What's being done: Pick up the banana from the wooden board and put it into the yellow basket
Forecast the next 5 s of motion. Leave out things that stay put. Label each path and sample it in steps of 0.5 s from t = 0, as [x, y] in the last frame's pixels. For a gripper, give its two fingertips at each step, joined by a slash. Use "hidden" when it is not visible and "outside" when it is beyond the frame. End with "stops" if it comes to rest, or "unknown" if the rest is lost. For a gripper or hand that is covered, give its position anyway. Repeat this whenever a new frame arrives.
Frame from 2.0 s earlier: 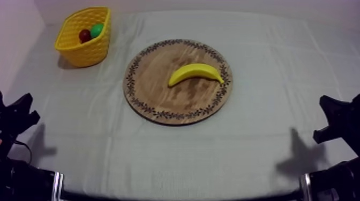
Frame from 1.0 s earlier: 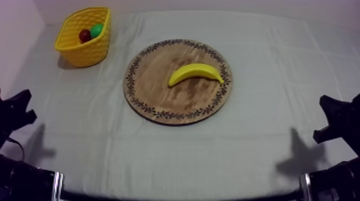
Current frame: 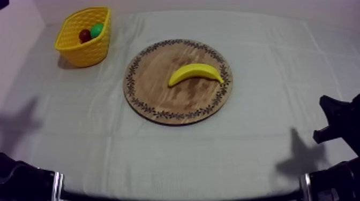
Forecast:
robot's left gripper: [8, 2]/[8, 2] outside outside outside [194, 5]/[194, 5] [179, 4]/[198, 25] [172, 14]/[188, 42] [173, 42]/[185, 69] [183, 53]/[194, 77] [188, 59]/[198, 81] [193, 64]/[198, 77]

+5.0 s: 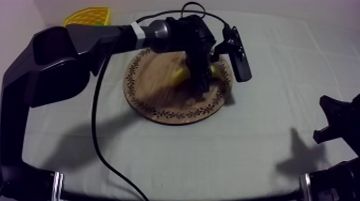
yellow banana: [196, 71] [187, 55] [170, 34] [114, 19] [79, 4] [74, 2] [72, 6] [72, 15] [75, 30] [84, 40] [84, 40]
robot's left gripper: [193, 64]/[198, 77] [189, 60]/[194, 71] [167, 27]/[174, 38] [105, 18]/[115, 28] outside outside [63, 3]/[74, 2] [68, 21]/[78, 20] [62, 22]/[81, 21] [60, 16]/[80, 15] outside

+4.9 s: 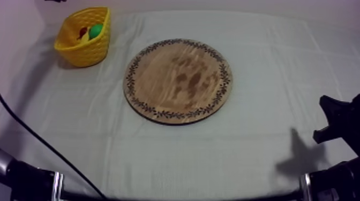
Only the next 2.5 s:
robot's left gripper: outside outside [7, 14]/[8, 14] [4, 57]/[4, 57] [27, 89]/[27, 89] [33, 95]/[33, 95]

